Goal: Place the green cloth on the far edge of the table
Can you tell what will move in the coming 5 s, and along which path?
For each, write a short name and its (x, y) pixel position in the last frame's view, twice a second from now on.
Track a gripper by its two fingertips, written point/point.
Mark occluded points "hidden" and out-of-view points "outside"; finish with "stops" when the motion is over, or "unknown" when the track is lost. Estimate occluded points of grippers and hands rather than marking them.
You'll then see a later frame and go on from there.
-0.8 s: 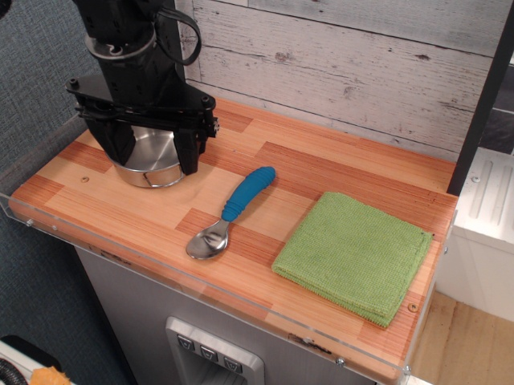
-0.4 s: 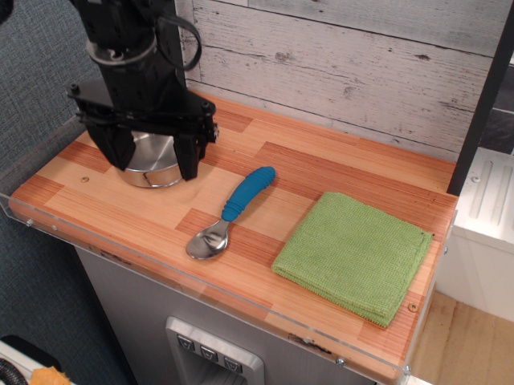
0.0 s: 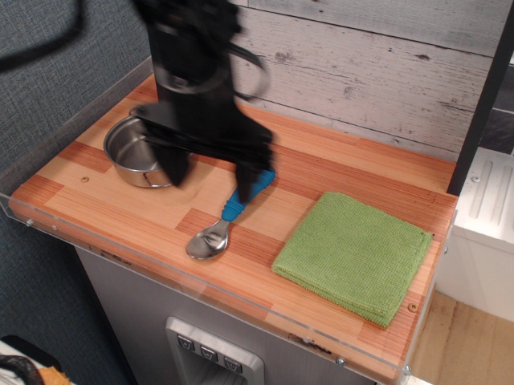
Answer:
green cloth: (353, 256) (353, 256) (353, 256) (355, 246) (357, 222) (359, 197) (359, 186) (355, 180) (361, 180) stops
black robot gripper: (177, 186)/(245, 203) (284, 231)/(309, 238) (330, 262)/(342, 265) (342, 262)/(353, 265) (344, 238)/(354, 241) (346, 211)/(355, 215) (347, 199)/(356, 202) (340, 192)/(355, 197) (327, 157)/(369, 169) (311, 139)/(367, 154) (306, 149)/(369, 168)

